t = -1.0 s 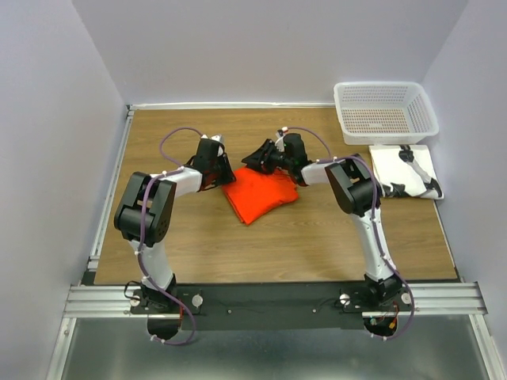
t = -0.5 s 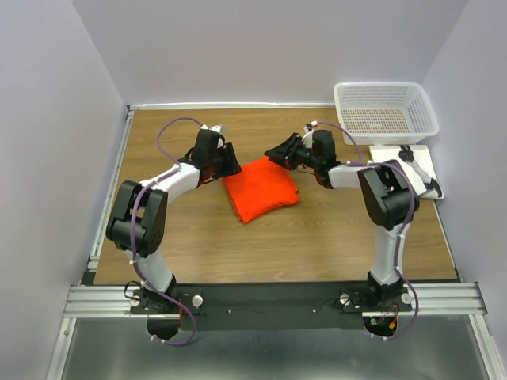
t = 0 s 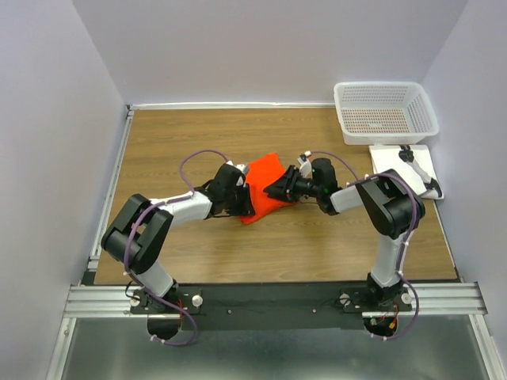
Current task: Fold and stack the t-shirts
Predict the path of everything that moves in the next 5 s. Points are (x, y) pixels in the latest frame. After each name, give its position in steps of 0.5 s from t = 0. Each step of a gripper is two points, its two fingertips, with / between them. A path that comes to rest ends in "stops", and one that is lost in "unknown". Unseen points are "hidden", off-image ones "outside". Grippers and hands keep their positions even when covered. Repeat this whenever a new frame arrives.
orange folded t-shirt: (265, 188) (270, 188) (261, 186) (258, 184) (258, 184) (259, 184) (261, 185) (278, 183) (307, 179) (352, 173) (385, 169)
robot's left gripper: (251, 212)/(254, 212) (251, 210)/(252, 210) (230, 191)/(245, 192) (267, 198)/(281, 209) (276, 208)/(283, 216) (283, 213)/(283, 213) (288, 209)/(288, 209) (286, 196)/(293, 202) (218, 153)/(233, 156) (193, 163)/(209, 163) (190, 161)/(207, 160)
robot's right gripper: (265, 189)/(268, 194) (290, 191)/(292, 195) (301, 178)/(310, 183) (318, 177)/(338, 184) (316, 184)/(335, 193) (300, 188)/(312, 200) (275, 192)/(282, 199) (286, 192)/(286, 192) (330, 178)/(330, 178) (384, 170)/(384, 170) (415, 162)/(415, 162)

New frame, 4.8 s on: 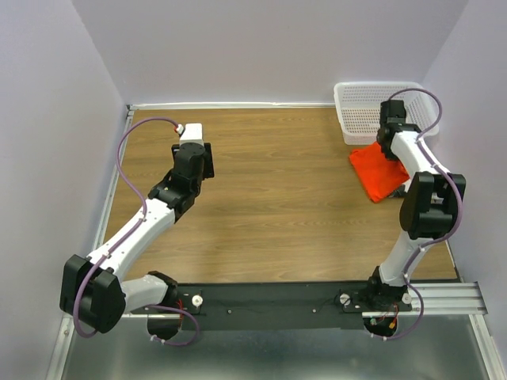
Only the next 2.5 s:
orange folded t-shirt: (380, 169) (391, 169) (403, 168) (409, 168) stops
robot's left gripper: (190, 161)/(206, 160) (191, 160)/(207, 160) (191, 161)/(209, 160) (188, 163)/(212, 161) (156, 158)/(184, 150) (147, 181)/(174, 171)
robot's right gripper: (405, 159)/(405, 159) (428, 165)/(428, 165) (424, 166)/(446, 168) (448, 136)/(475, 154) (434, 164)/(464, 185) (418, 185)/(447, 203)

